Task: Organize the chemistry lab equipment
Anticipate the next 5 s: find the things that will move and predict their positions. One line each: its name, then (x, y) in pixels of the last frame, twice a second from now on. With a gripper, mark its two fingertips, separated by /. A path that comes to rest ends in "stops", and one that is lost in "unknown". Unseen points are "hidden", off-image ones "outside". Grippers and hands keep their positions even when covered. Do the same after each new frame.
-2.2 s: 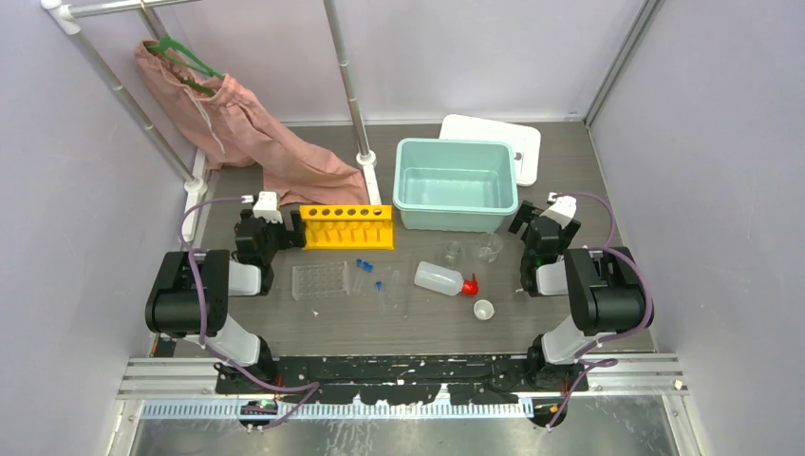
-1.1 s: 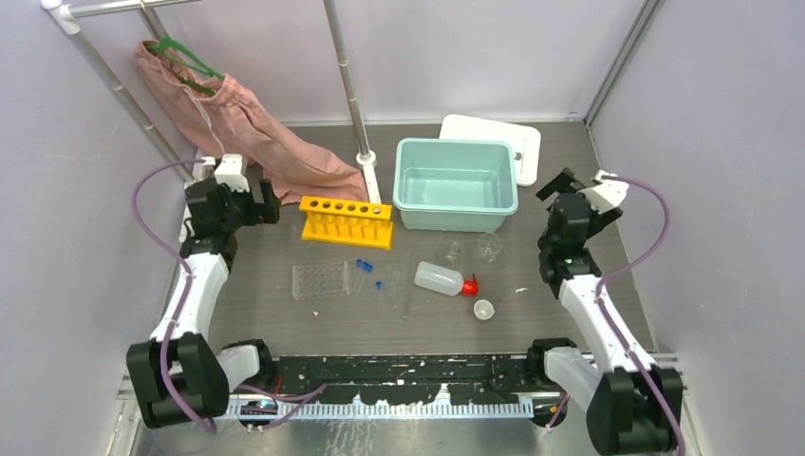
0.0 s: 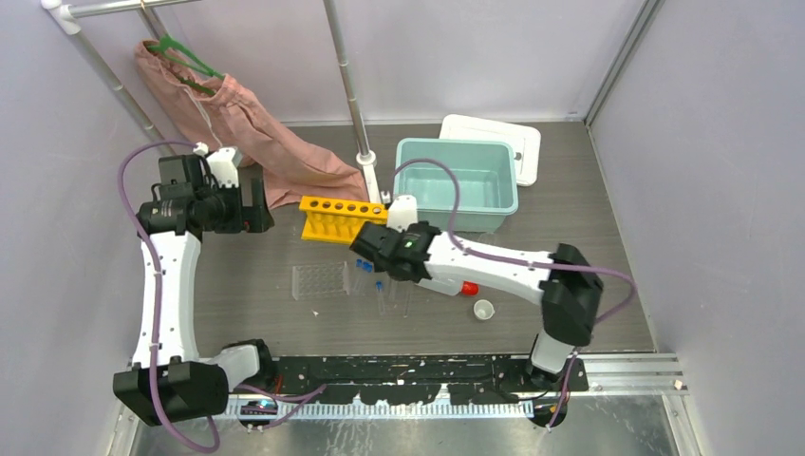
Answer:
clear glass test tube: (406, 292) (406, 292) (406, 292) (406, 292) (405, 291) (401, 291) (391, 283) (344, 245) (302, 218) (288, 219) (289, 215)
robot's left gripper: (235, 221)/(272, 221) (231, 219)/(269, 220) (231, 219)/(268, 220) (232, 219)/(268, 220) (234, 220)/(269, 219) (231, 215)/(267, 215) (242, 218)/(275, 219) (270, 225)/(293, 229) (287, 235)/(304, 239) (293, 240)/(302, 241) (293, 241)/(297, 242)
robot's right gripper: (391, 255)/(421, 254) (384, 265)/(405, 265) (394, 273)/(414, 275) (398, 276)/(417, 278) (400, 276)/(415, 278) (399, 278)/(411, 279) (400, 273)/(408, 274) (341, 232)/(350, 232) (293, 217)/(301, 217) (281, 214)/(289, 214) (282, 215)/(306, 216)

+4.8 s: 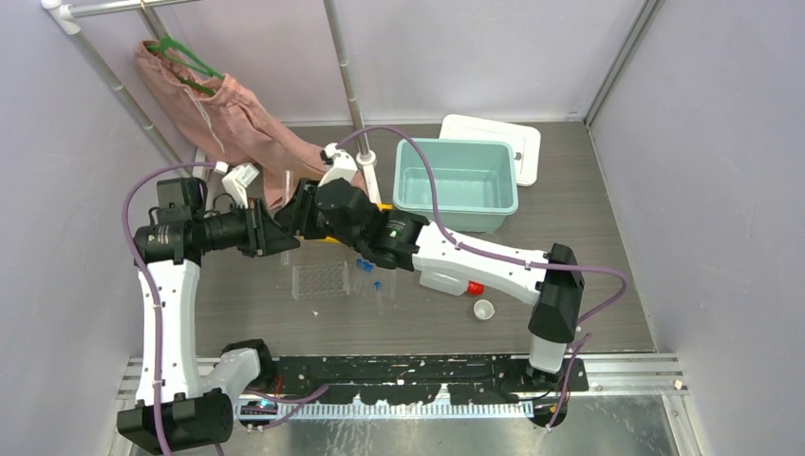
robot's left gripper: (295, 240)/(298, 241) (293, 247)/(297, 249) (292, 248)/(296, 250) (288, 243)/(301, 252) (268, 238)/(298, 240) (257, 234)/(291, 233) (256, 232)/(289, 231) stops
robot's right gripper: (278, 214)/(293, 215) (284, 201)/(308, 202) (283, 205)/(299, 205) (288, 199)/(296, 199) (330, 186)/(338, 183) (334, 162)/(342, 159) (335, 172)/(343, 168) (329, 174)/(336, 171) (327, 184)/(334, 181) (324, 196)/(331, 191) (327, 203)/(334, 199)

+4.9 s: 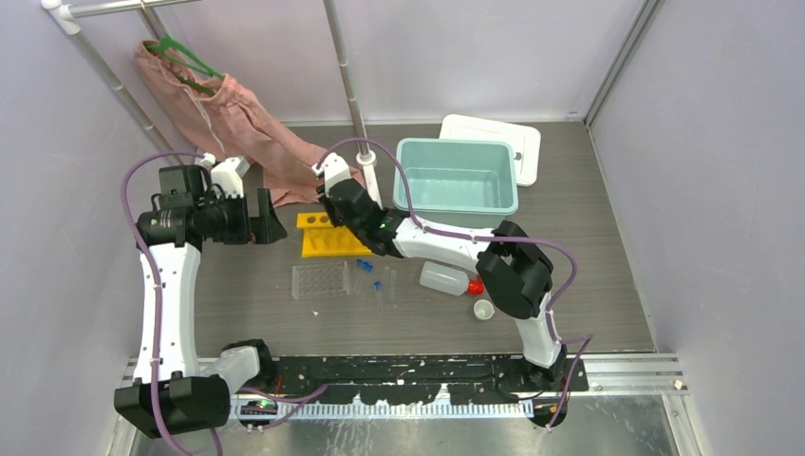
clear glass test tube: (392, 287) (392, 287) (392, 287) (392, 287) (392, 287) (392, 287) (394, 283) (374, 259) (302, 234) (291, 230) (284, 227)
robot's left gripper: (250, 232)/(285, 232) (248, 232)/(284, 232) (246, 230)/(282, 231) (246, 230)/(282, 232) (244, 229)/(281, 232) (244, 229)/(281, 232) (244, 229)/(281, 232) (256, 229)/(289, 235) (278, 237)/(292, 241) (286, 240)/(292, 242) (286, 242)/(290, 243)
robot's right gripper: (327, 202)/(334, 198) (324, 207)/(337, 199) (337, 183)/(356, 178) (390, 263)/(398, 262) (389, 274)/(396, 274) (391, 282)/(397, 282) (396, 280)/(397, 280) (342, 235)/(344, 235) (298, 224)/(302, 224) (282, 224)/(285, 224) (274, 218)/(296, 219)

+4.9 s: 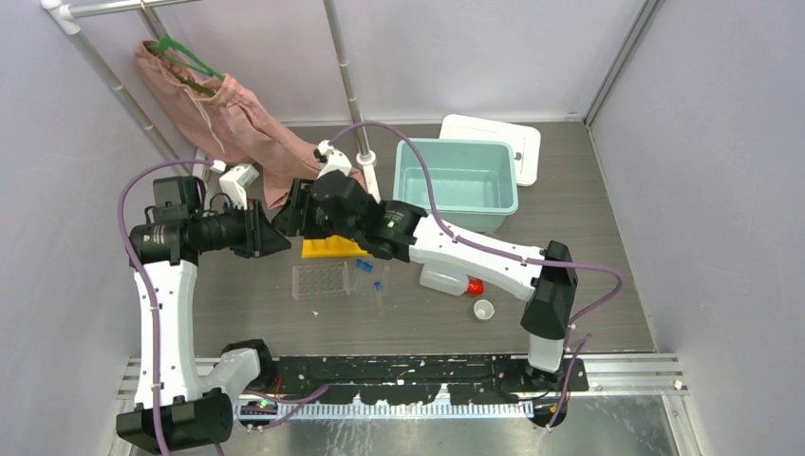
robot's left gripper: (286, 241)/(290, 242) (287, 245)/(290, 246) (287, 244)/(290, 246) (282, 242)/(294, 249) (264, 242)/(295, 246) (243, 247)/(277, 244) stops
robot's right gripper: (274, 221)/(294, 221) (271, 221)/(291, 220) (275, 221)/(288, 220) (280, 220)/(285, 220) (315, 218)/(320, 217) (317, 225)/(322, 222) (311, 216)/(316, 213) (313, 221)/(317, 218) (315, 226)/(319, 223) (315, 234)/(322, 229) (311, 241)/(327, 232)

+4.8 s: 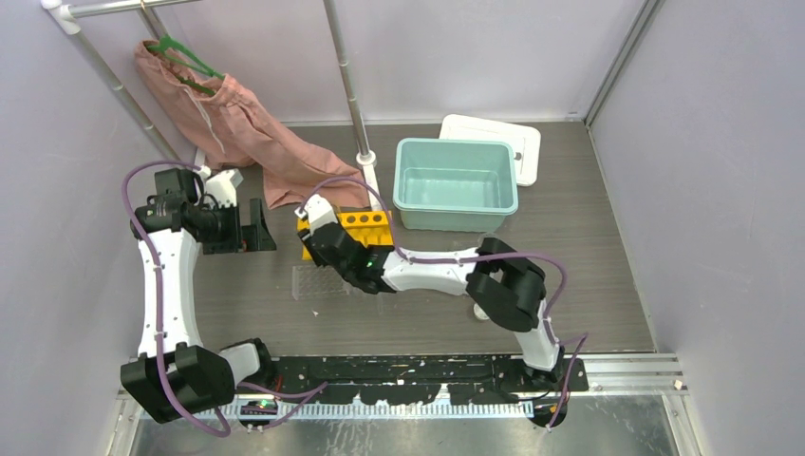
robot's left gripper: (239, 248)/(274, 245) (238, 247)/(273, 245) (236, 248)/(272, 247) (236, 249)/(272, 247) (236, 248)/(272, 247) (254, 246)/(283, 247) (276, 245)/(291, 247) (284, 245)/(291, 247) stops
robot's right gripper: (312, 242)/(326, 232) (343, 243)/(382, 235) (373, 263)/(395, 263) (378, 273)/(394, 275) (386, 272)/(391, 273) (375, 254)/(379, 255) (302, 228)/(307, 229) (279, 231)/(284, 231) (274, 229)/(285, 229) (266, 221)/(283, 220) (276, 232)/(284, 231)

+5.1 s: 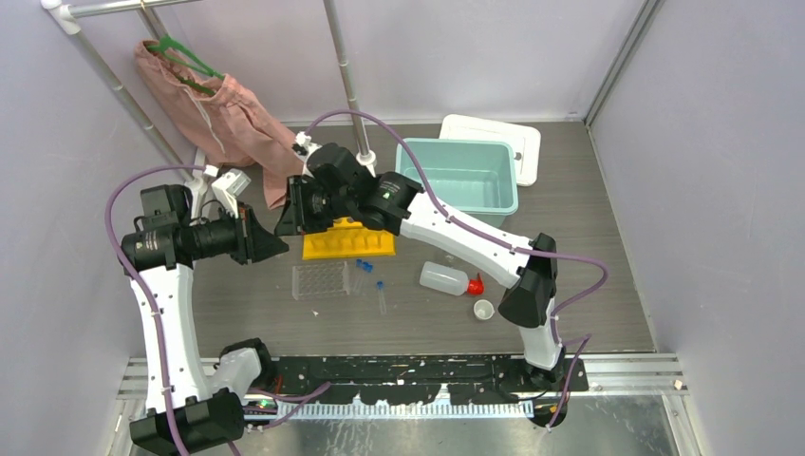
robot's left gripper: (285, 243)/(286, 244) (285, 243)/(287, 244) (272, 238)/(295, 247) (259, 240)/(288, 240) (255, 242)/(285, 241) stops
robot's right gripper: (277, 232)/(283, 231) (272, 220)/(284, 219) (286, 216)/(290, 215) (351, 210)/(356, 209) (352, 208)/(357, 206) (355, 212)/(360, 211) stops

